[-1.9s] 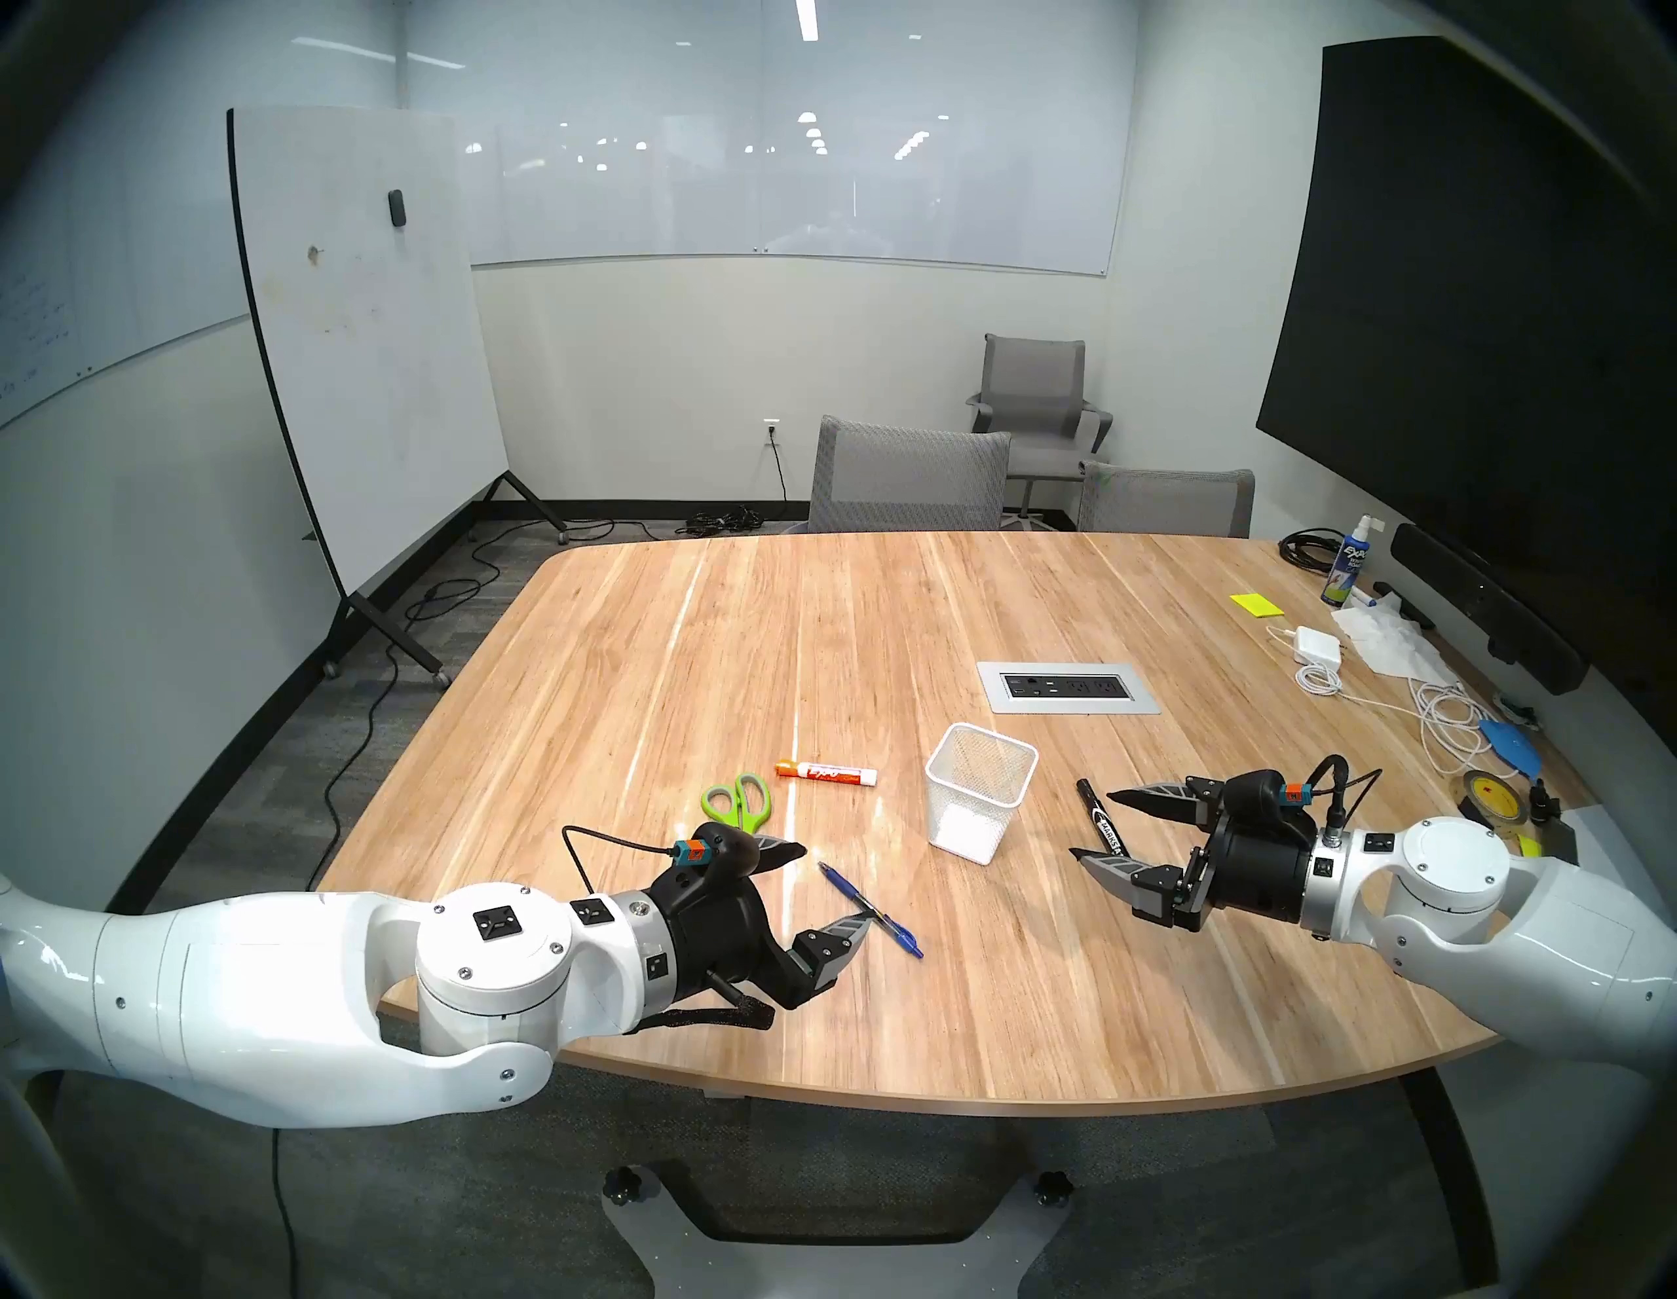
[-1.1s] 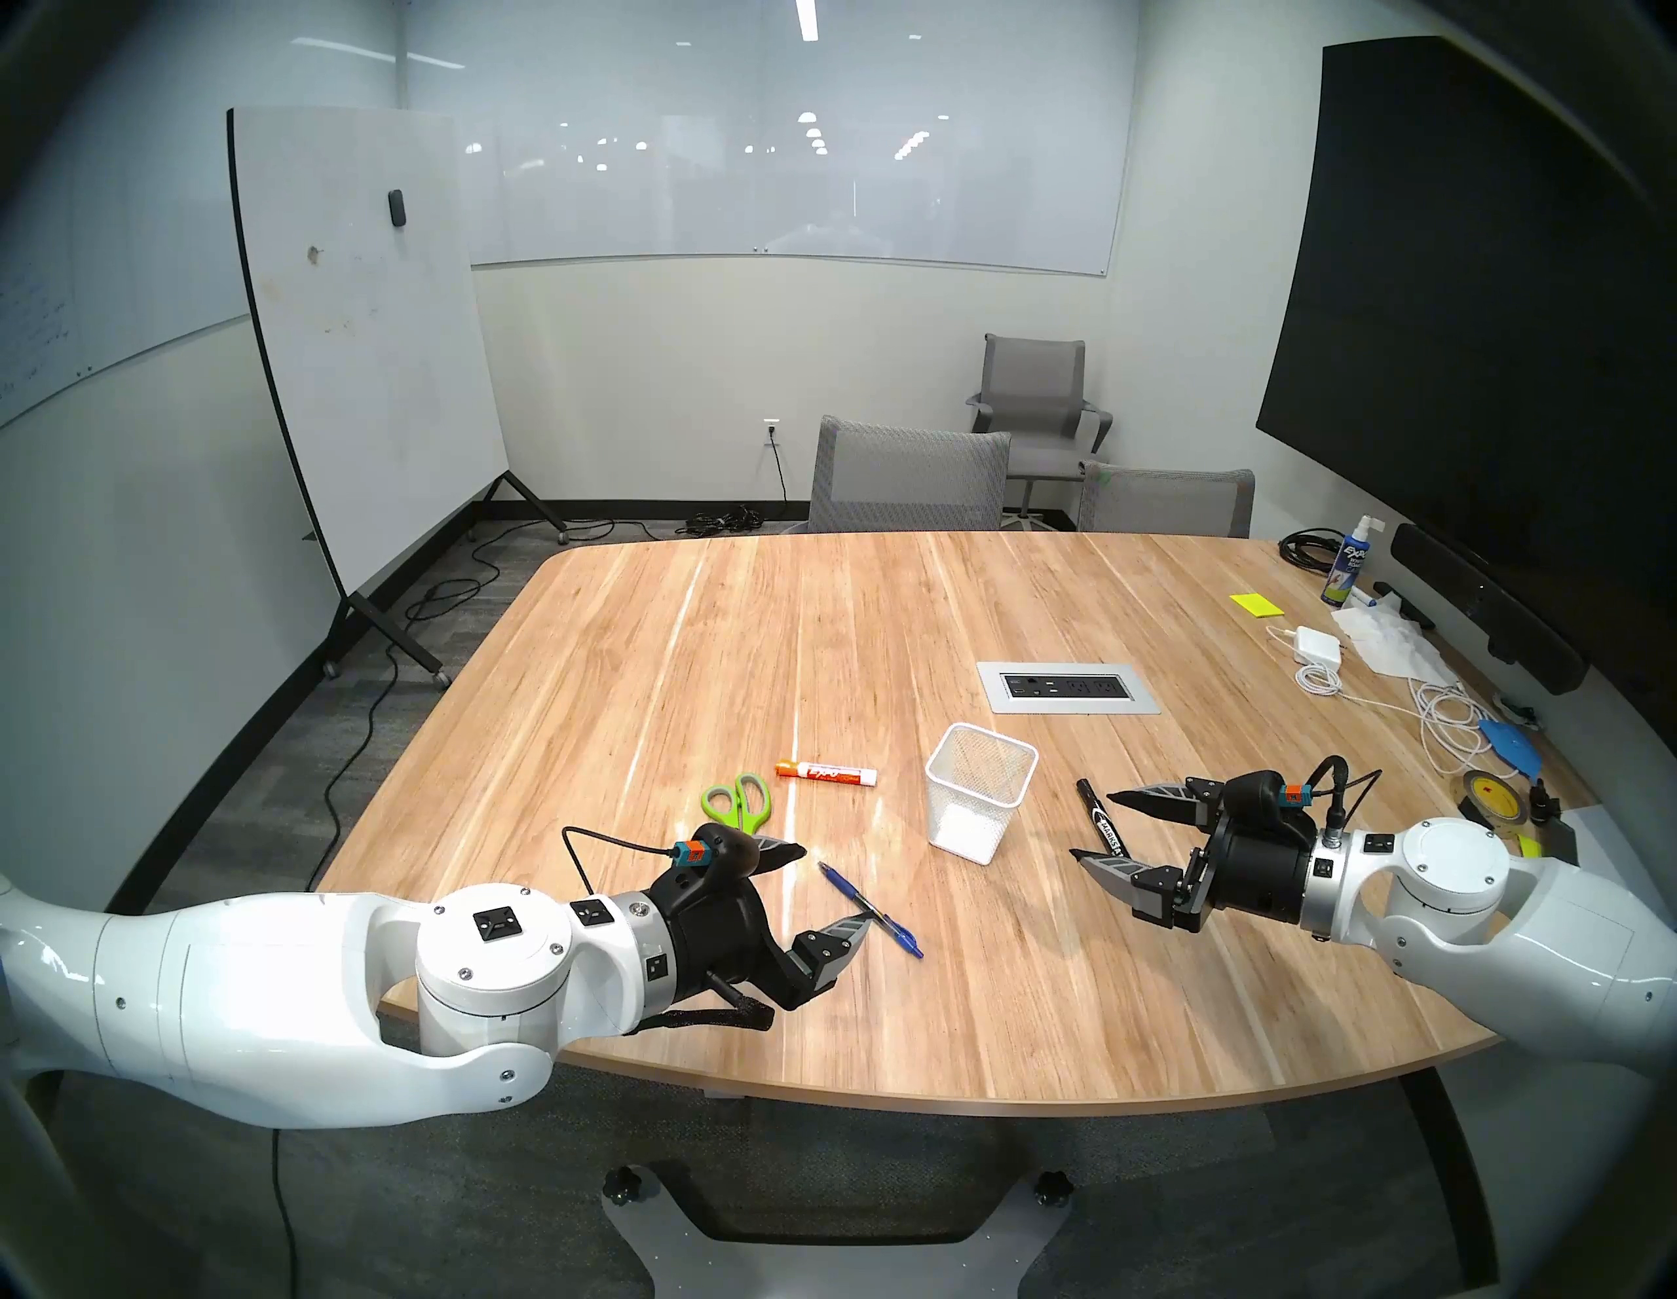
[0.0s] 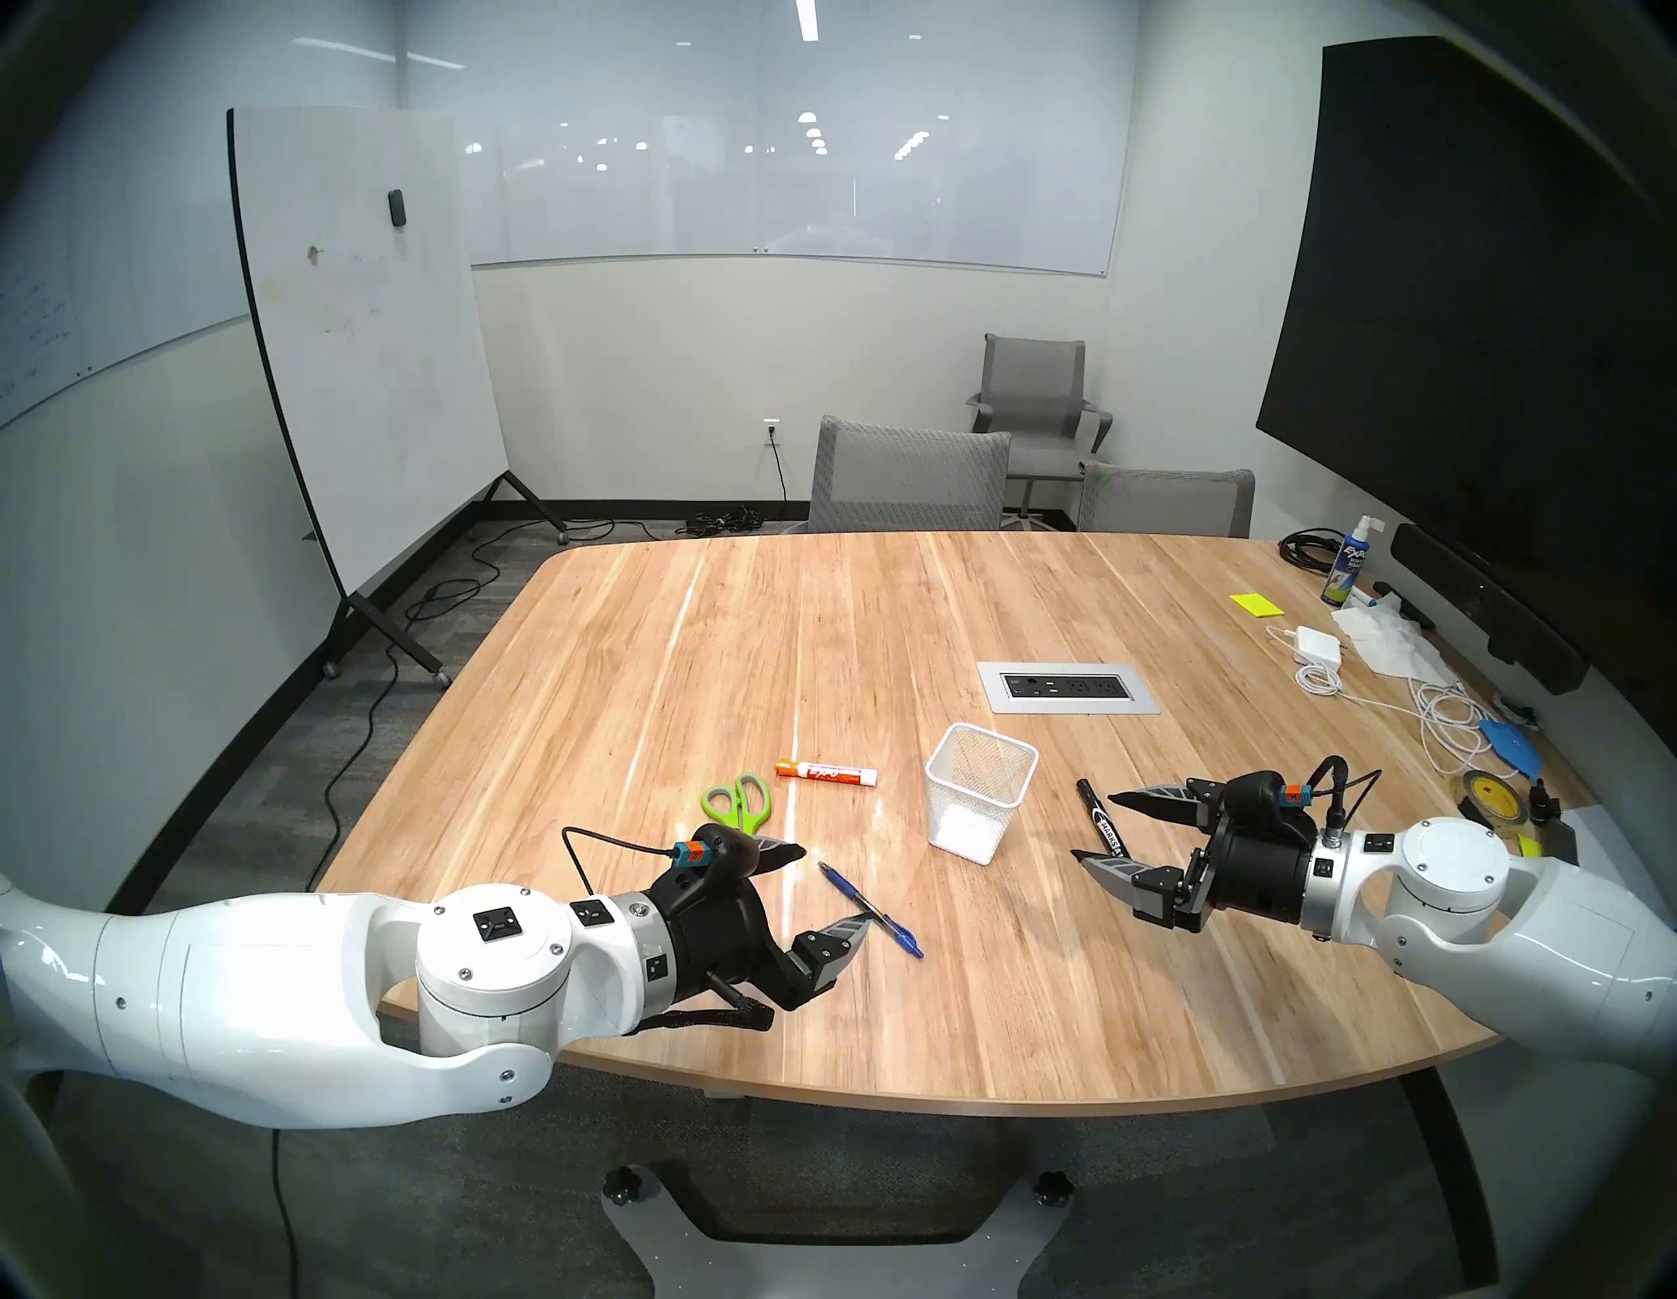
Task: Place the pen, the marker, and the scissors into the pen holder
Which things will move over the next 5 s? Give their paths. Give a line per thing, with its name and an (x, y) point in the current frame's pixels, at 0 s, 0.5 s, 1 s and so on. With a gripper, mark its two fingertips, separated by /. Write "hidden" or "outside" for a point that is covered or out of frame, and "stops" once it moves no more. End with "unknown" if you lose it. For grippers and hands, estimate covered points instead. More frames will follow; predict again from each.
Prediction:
black marker: (1111, 838) (1111, 838) (1111, 838) (1111, 838) (1111, 838) (1111, 838) (1111, 838) (1113, 836) (1114, 835) (1125, 801) (1144, 785)
robot's right gripper: (1113, 801)/(1077, 854) (1122, 798)/(1084, 846) (1128, 791)/(1082, 834) (1132, 800)/(1081, 835) (1129, 798)/(1077, 828) (1126, 806)/(1075, 831) (1126, 812)/(1074, 834) (1104, 814)/(1082, 823) (1097, 816)/(1088, 819) (1102, 785)/(1095, 788) (1131, 756)/(1125, 758)

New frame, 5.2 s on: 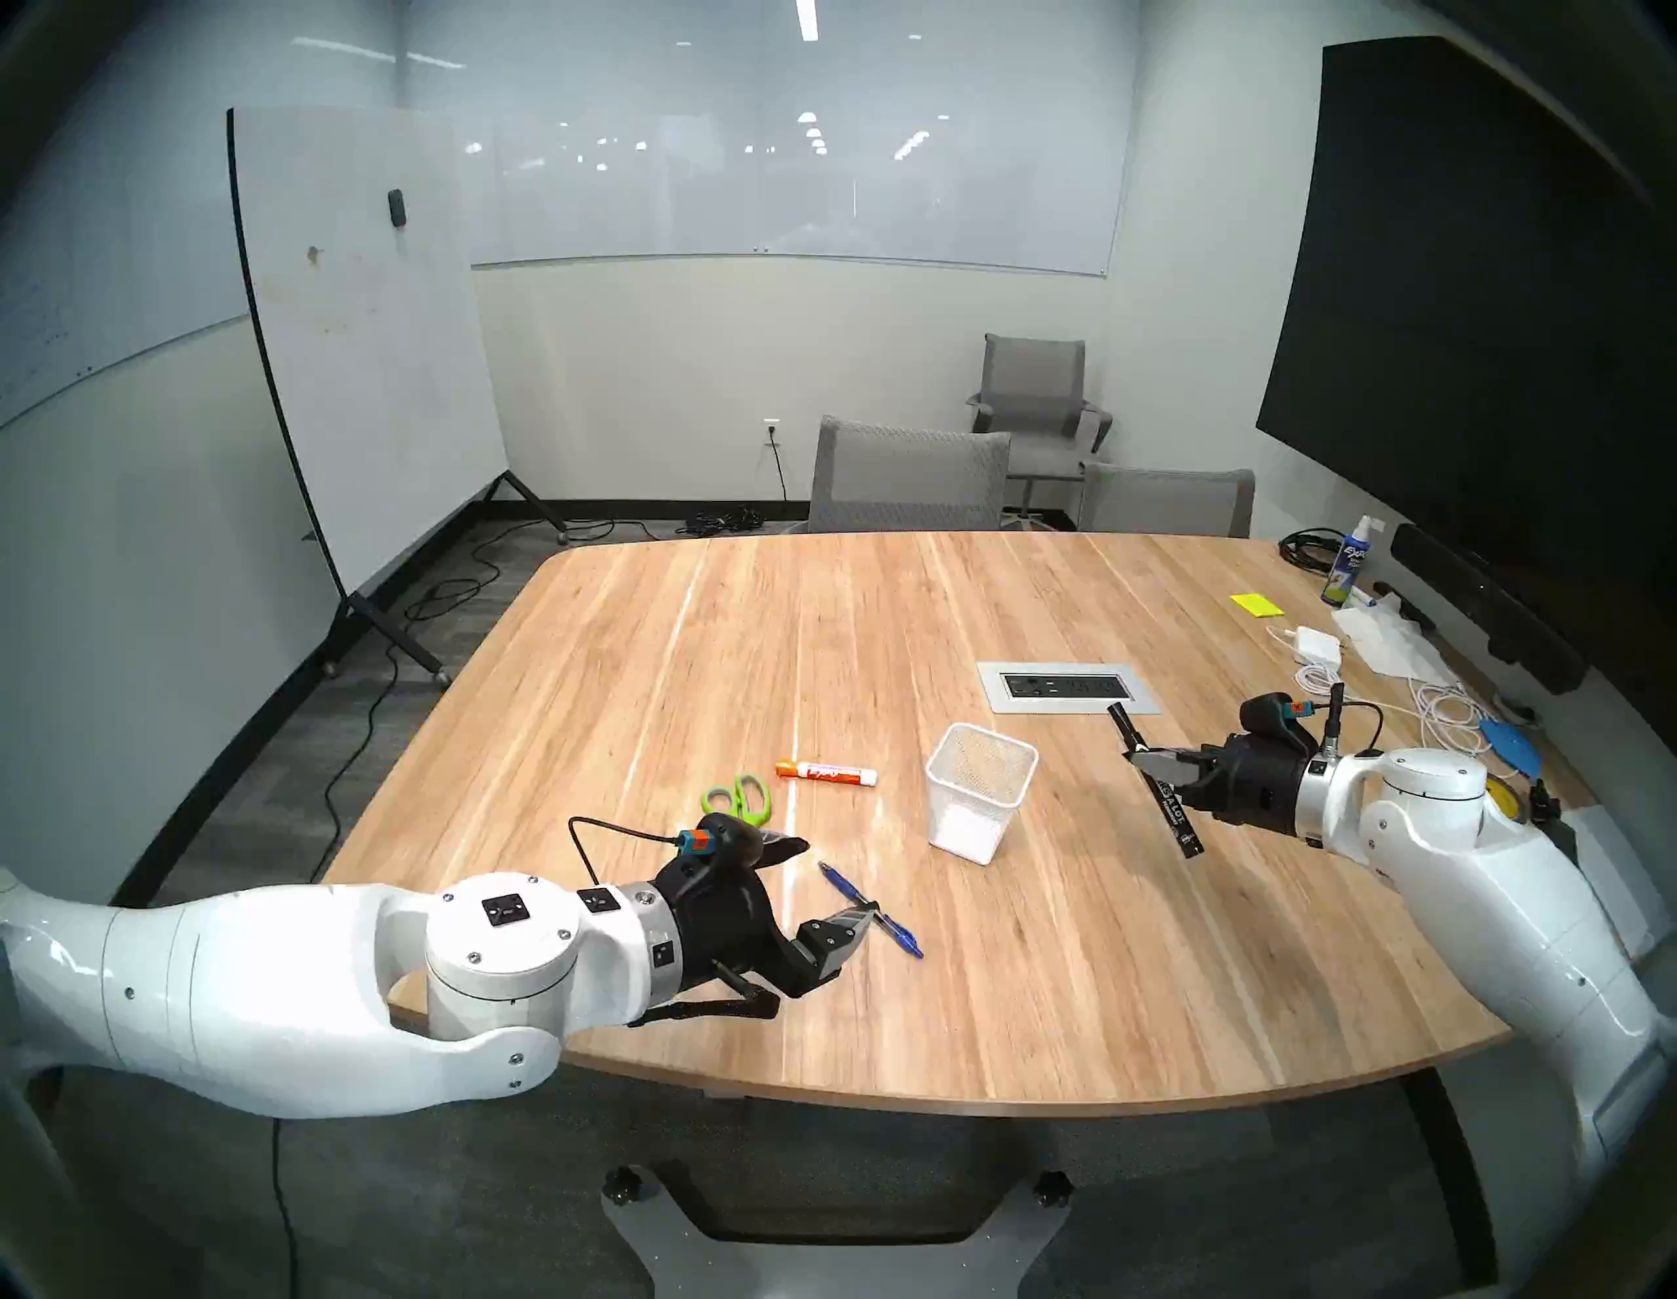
black marker: (1153, 780) (1169, 780) (1172, 780) (1175, 780) (1174, 785) (1170, 793) (1164, 803) stops
robot's left gripper: (811, 844)/(874, 899) (843, 823)/(907, 877) (876, 785)/(941, 834) (880, 757)/(944, 798) (913, 730)/(982, 765) (927, 710)/(1001, 739) (932, 706)/(1008, 730) (948, 706)/(1026, 733) (954, 708)/(1032, 736) (951, 716)/(1028, 743) (940, 715)/(1013, 741)
robot's right gripper: (1136, 756)/(1132, 757) (1151, 755)/(1147, 757) (1156, 748)/(1152, 749) (1159, 749)/(1157, 751) (1155, 761)/(1153, 764) (1151, 767)/(1149, 770) (1146, 778)/(1145, 782) stops

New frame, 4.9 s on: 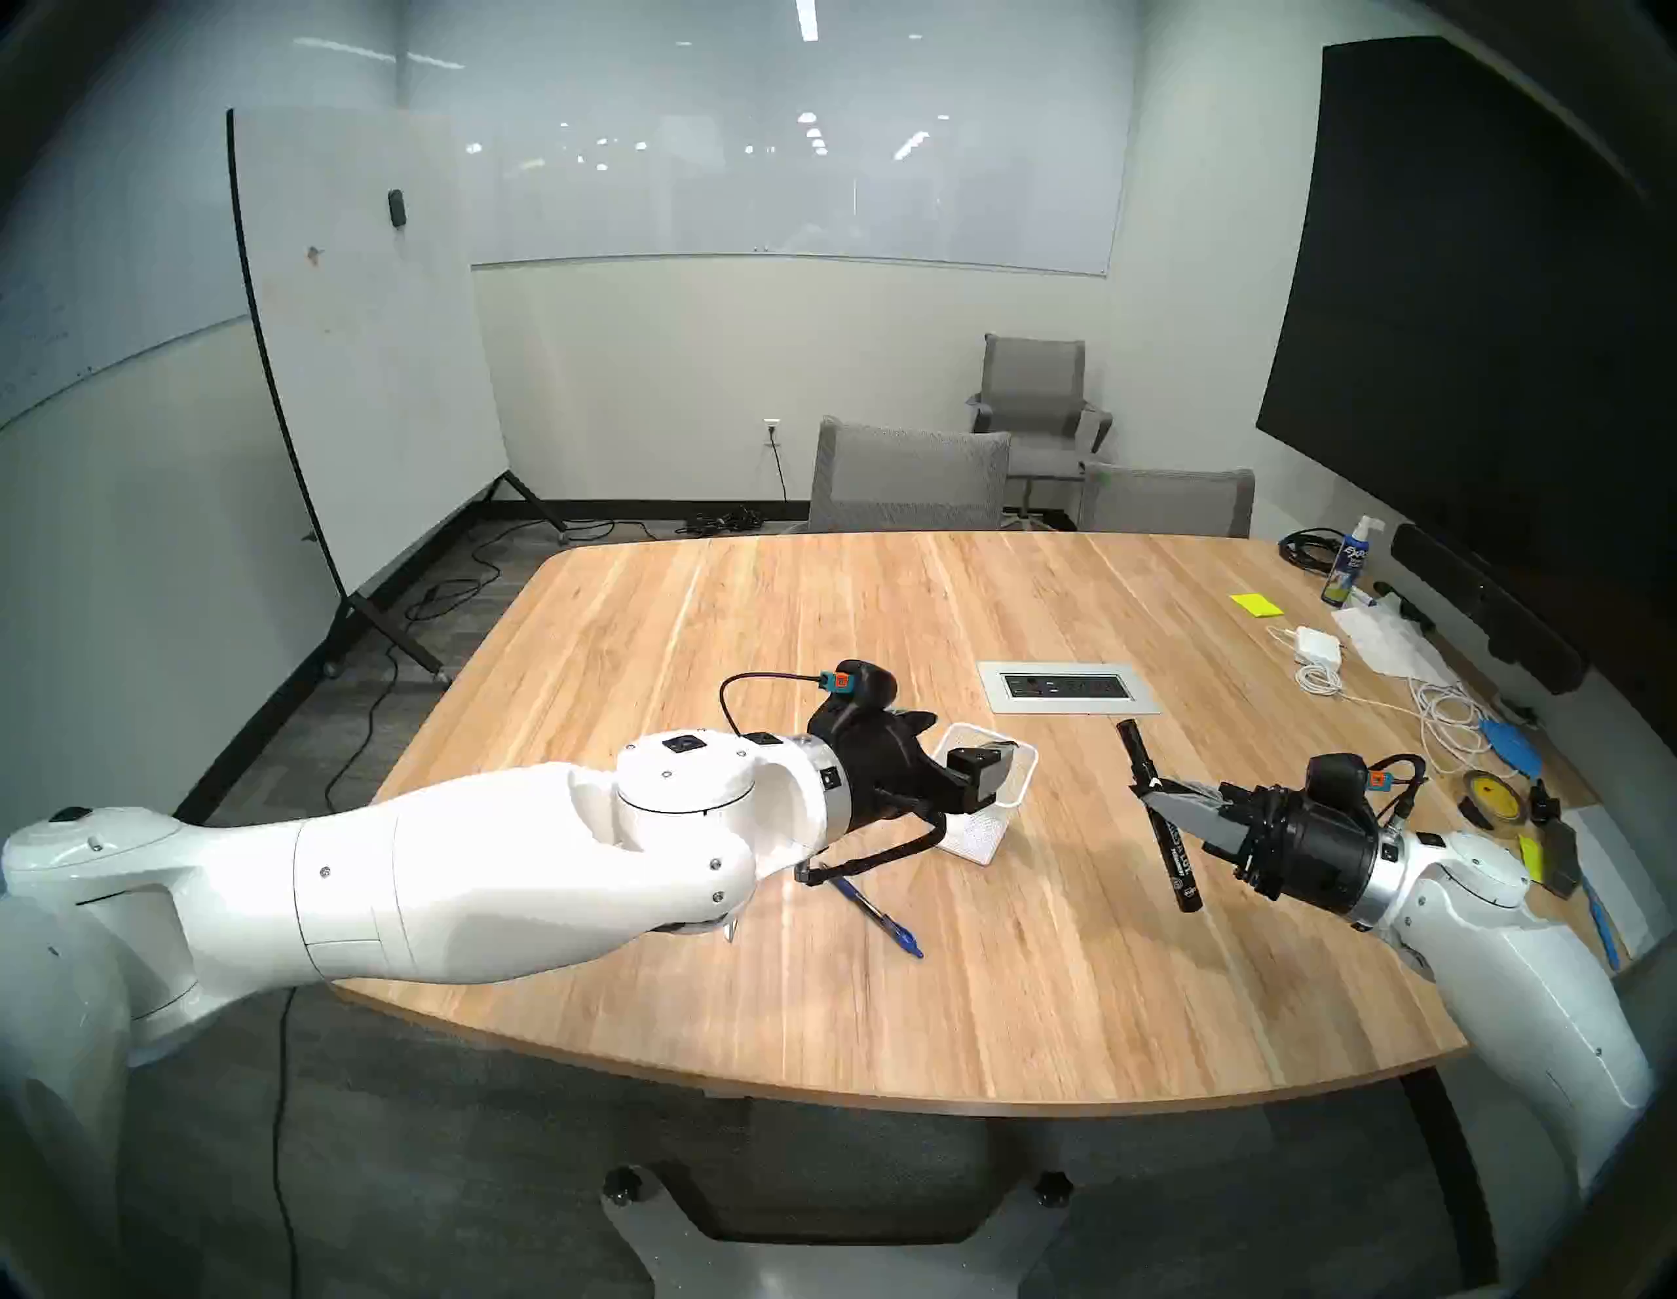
robot's left gripper: (939, 716)/(1012, 741) (958, 716)/(1031, 742) (970, 713)/(1043, 740) (979, 710)/(1051, 736) (996, 707)/(1067, 734) (1016, 694)/(1087, 719) (1041, 690)/(1114, 716) (1046, 689)/(1120, 715) (1052, 684)/(1127, 709) (1065, 682)/(1141, 708) (1076, 679)/(1152, 705)

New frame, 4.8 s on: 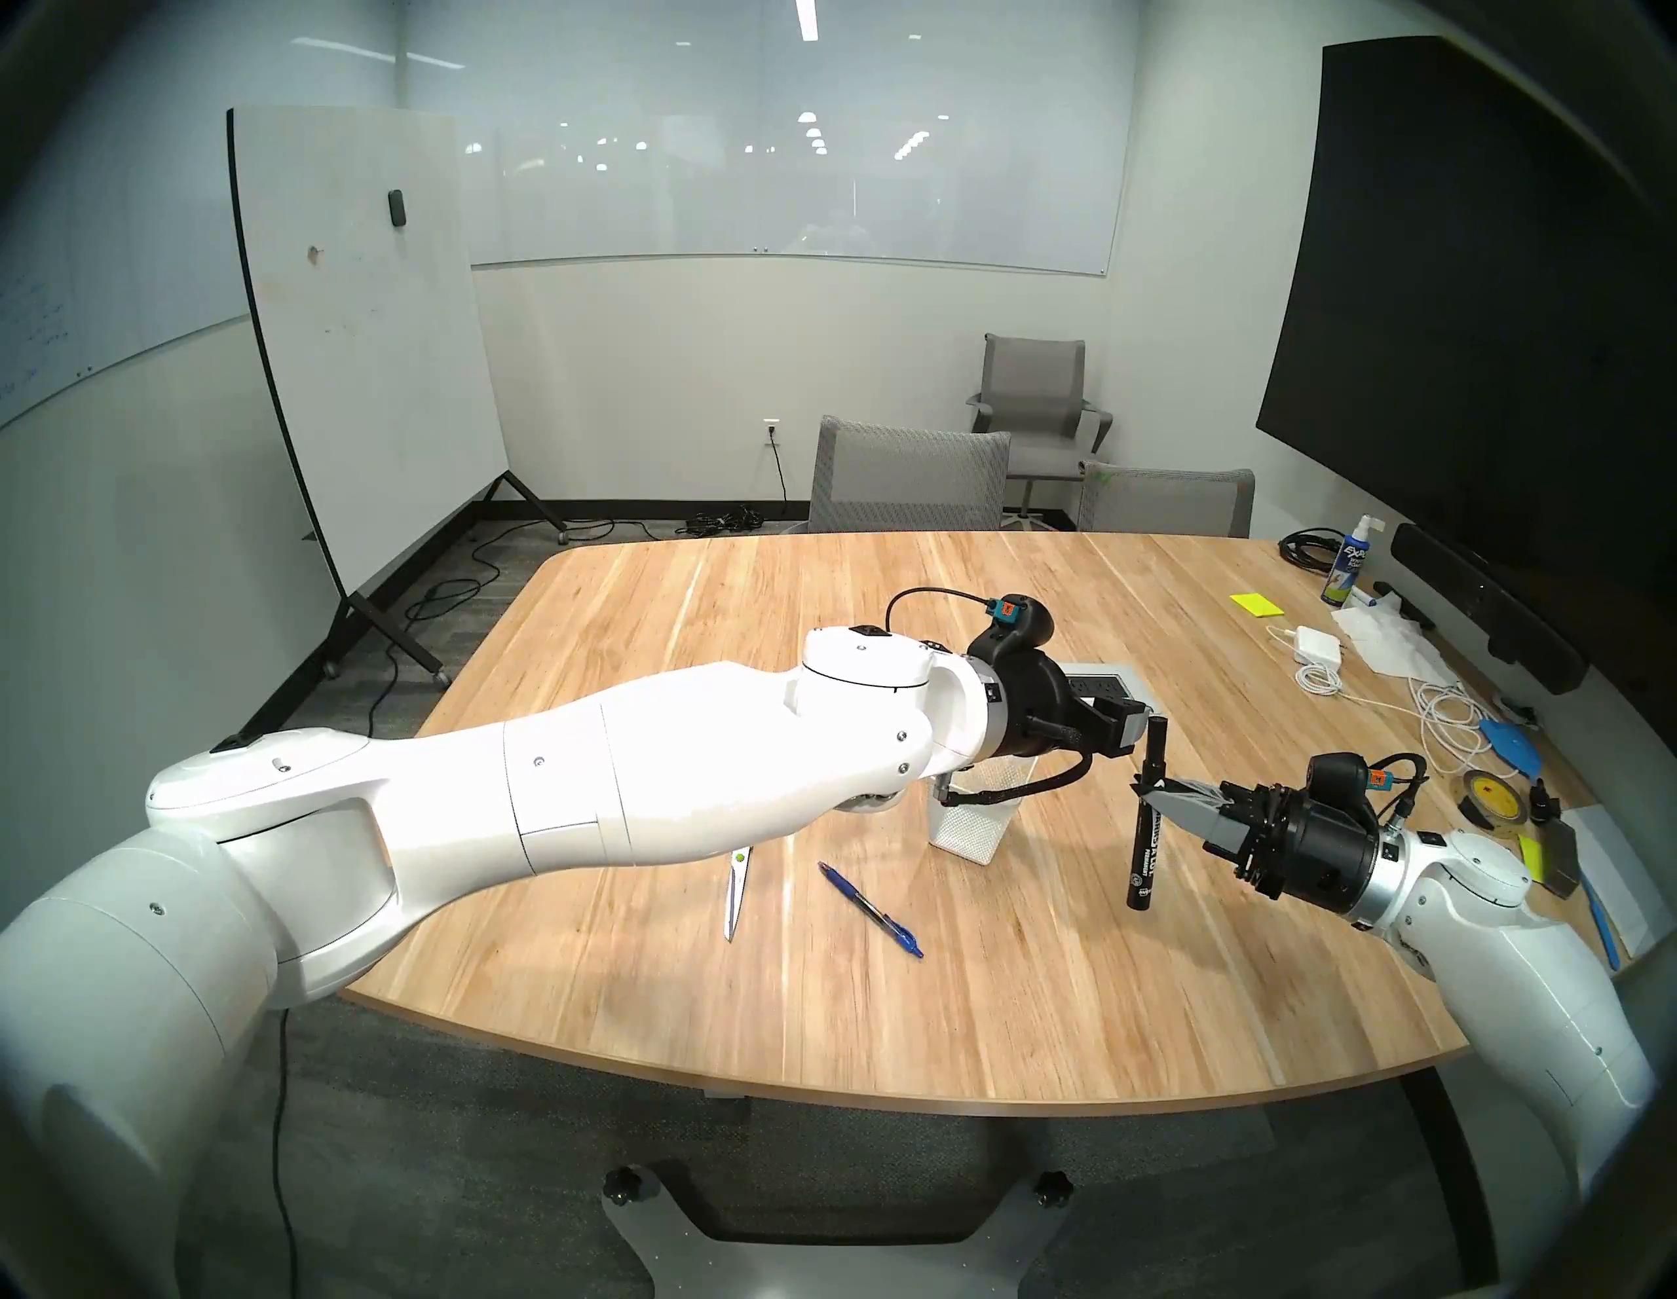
robot's left gripper: (1073, 680)/(1148, 707) (1078, 676)/(1155, 703) (1082, 669)/(1158, 696) (1069, 669)/(1146, 697) (1046, 696)/(1125, 730) (989, 748)/(1059, 797) (937, 775)/(999, 837) (911, 822)/(968, 895) (882, 837)/(937, 912) (870, 838)/(923, 913) (863, 832)/(917, 905)

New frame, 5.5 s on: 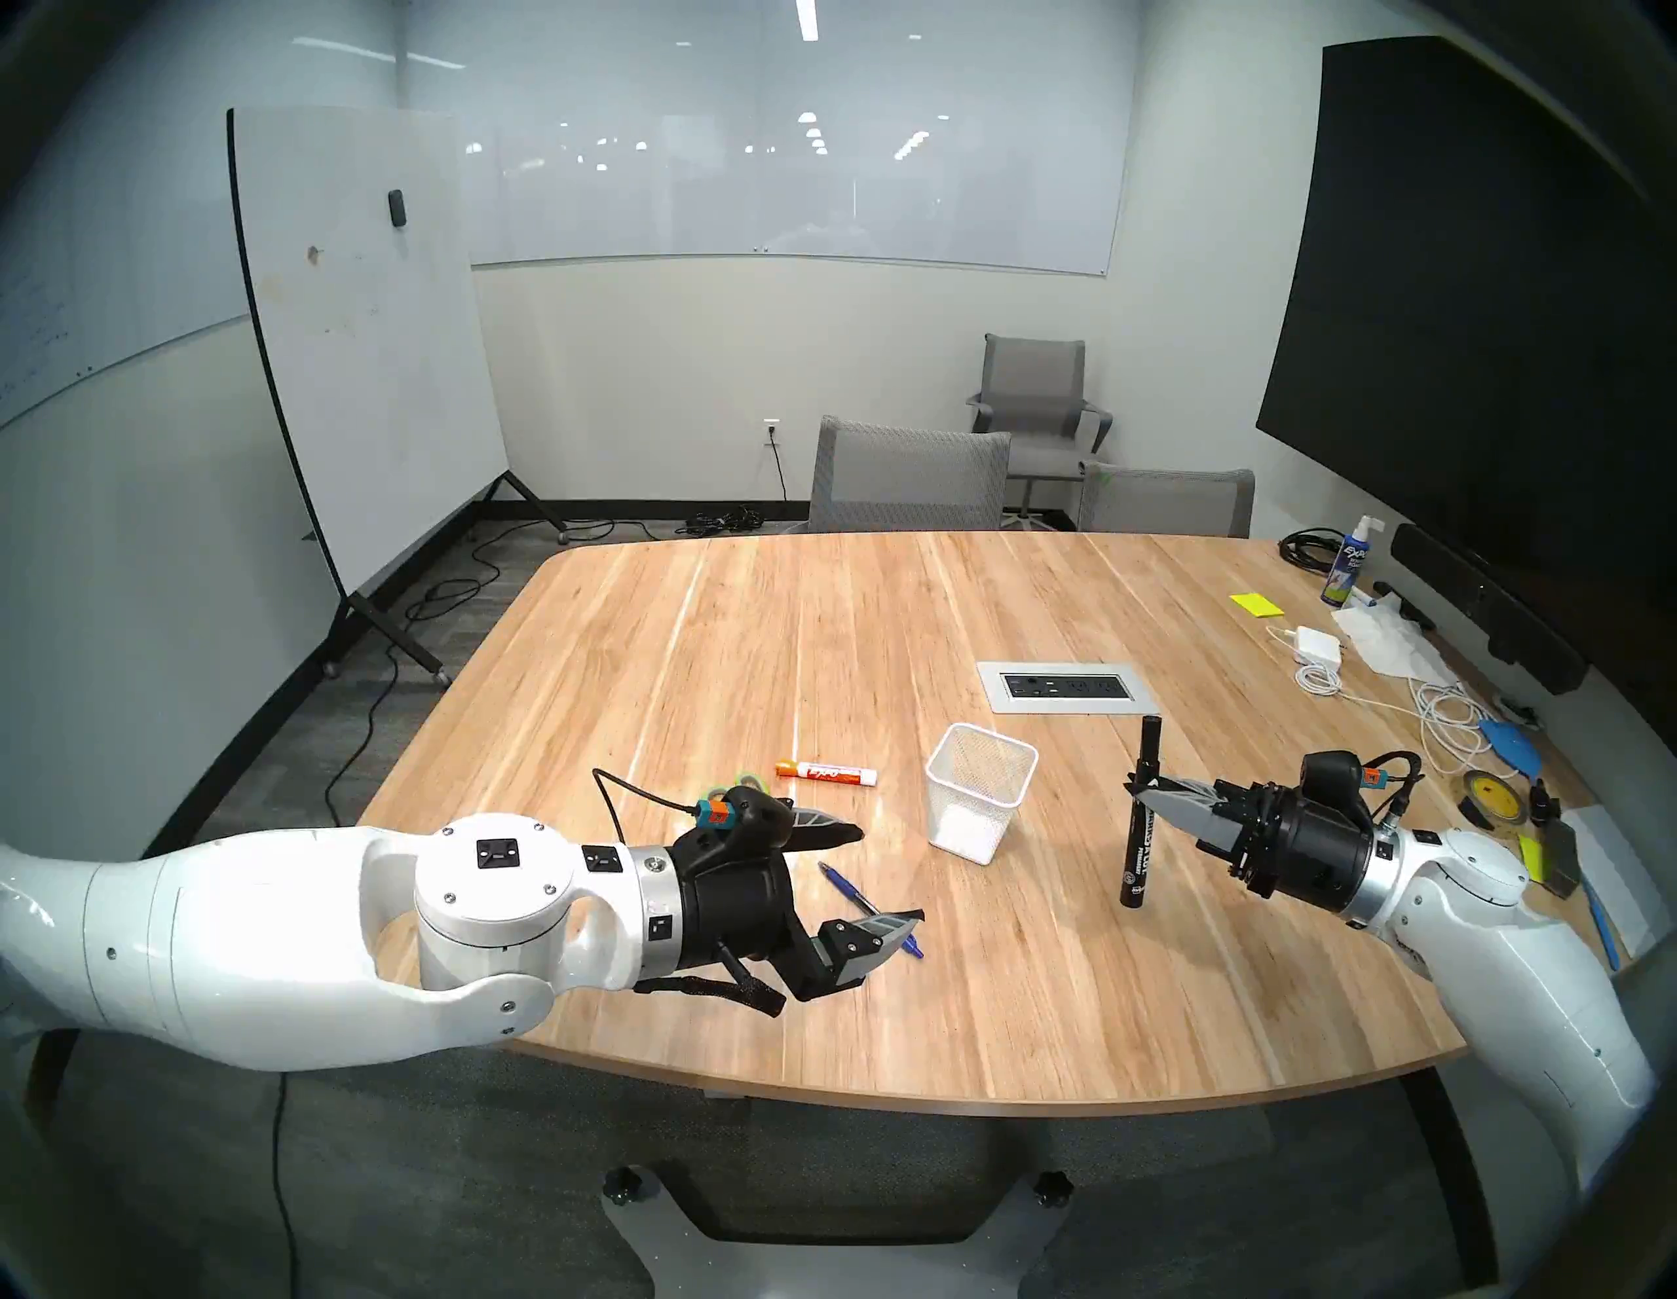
black marker: (1140, 812) (1082, 812) (1043, 764) (1018, 725) (1014, 700) (1005, 685) (996, 682) (987, 679) (985, 699) (983, 716) (980, 725)
robot's right gripper: (1133, 785)/(1132, 789) (1073, 786)/(1071, 789) (1026, 733)/(1022, 736) (1016, 696)/(1012, 698) (1007, 679)/(1003, 680) (1004, 649)/(1001, 650) (999, 642)/(996, 644) (982, 655)/(977, 658) (981, 673)/(976, 676) (983, 694)/(978, 698) (979, 700)/(973, 704)

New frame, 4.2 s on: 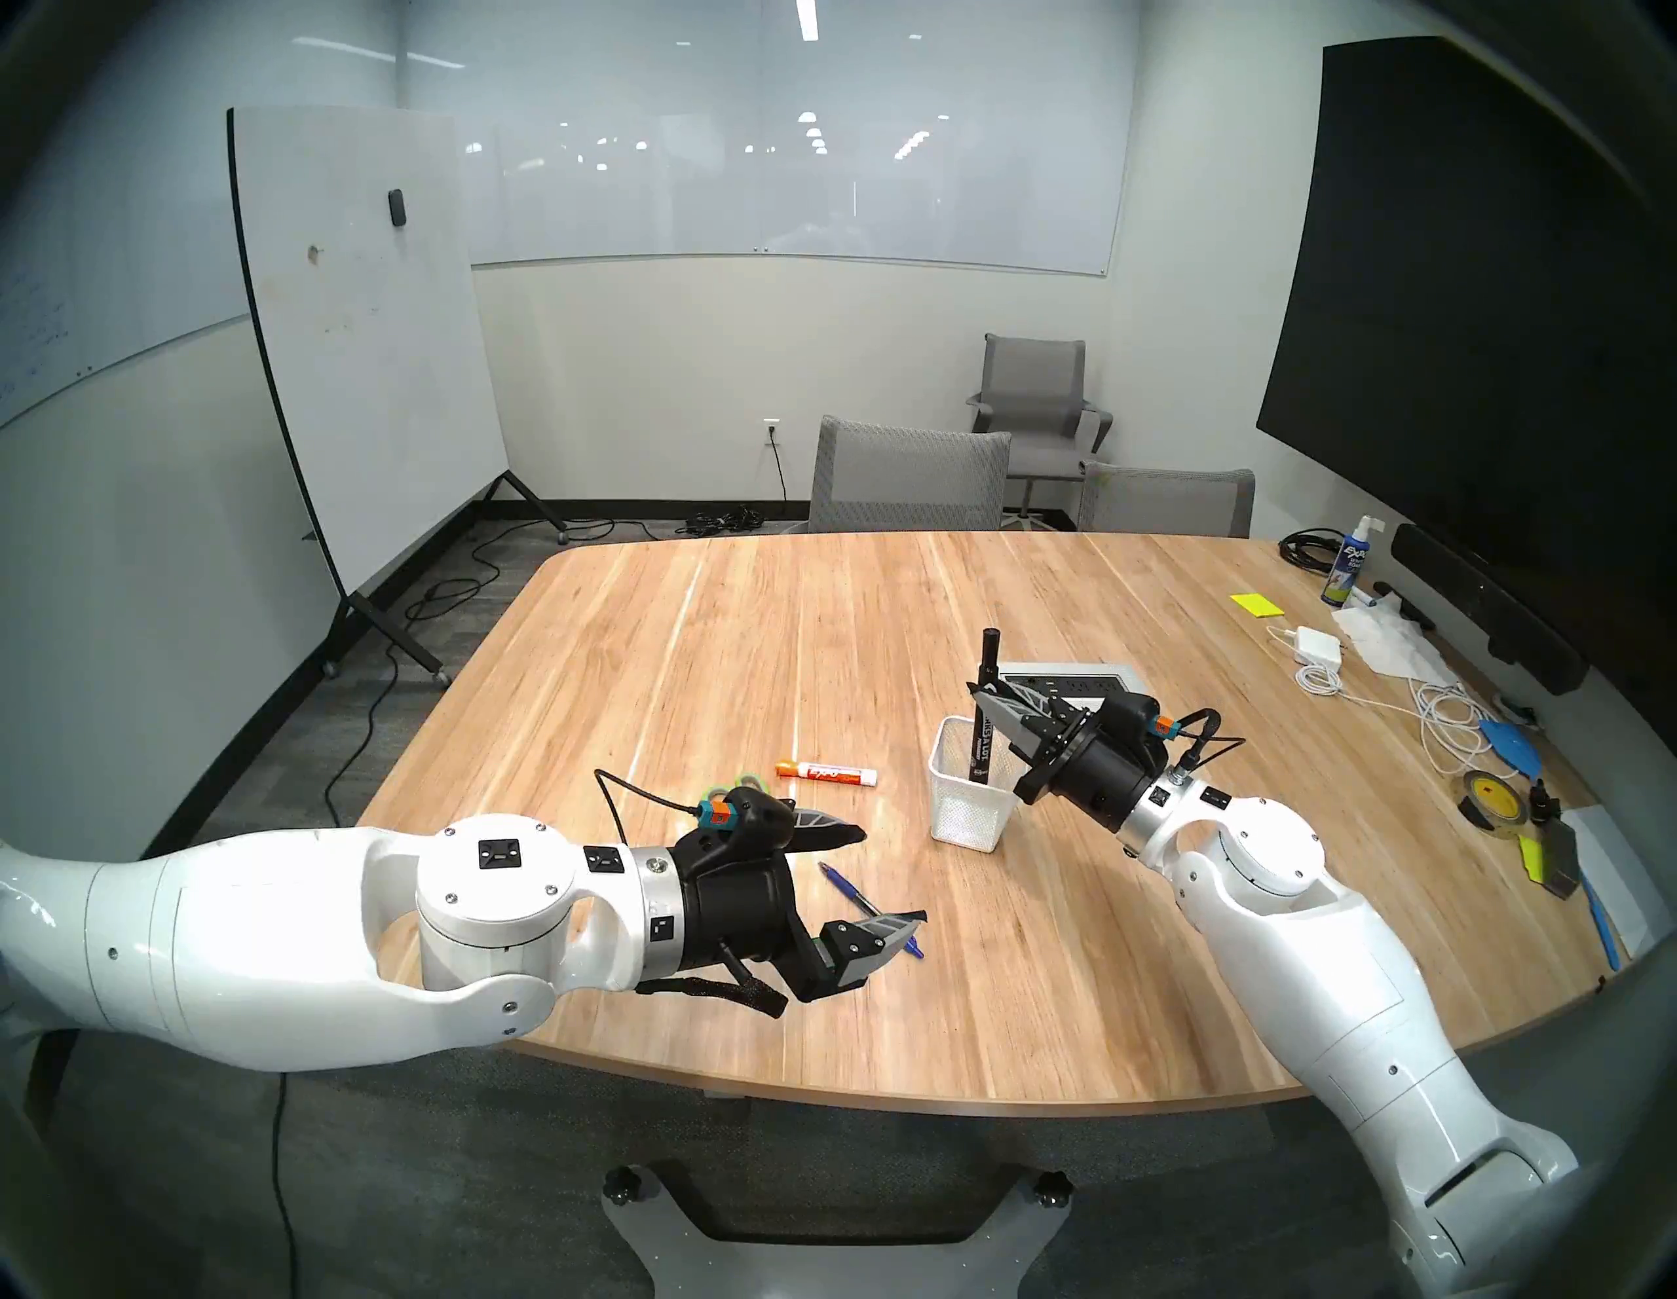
black marker: (985, 710) (982, 719) (978, 729) (975, 738) (974, 739) (973, 740) (972, 743) (968, 753) (957, 765) (950, 770) (949, 778)
robot's right gripper: (982, 685)/(977, 688) (981, 696)/(976, 700) (977, 701)/(972, 705) (969, 712)/(964, 716) (969, 714)/(963, 718) (967, 715)/(961, 719) (966, 719)/(960, 722) (965, 724)/(959, 727) (973, 713)/(948, 729) (989, 692)/(945, 721) (1009, 698)/(964, 731)

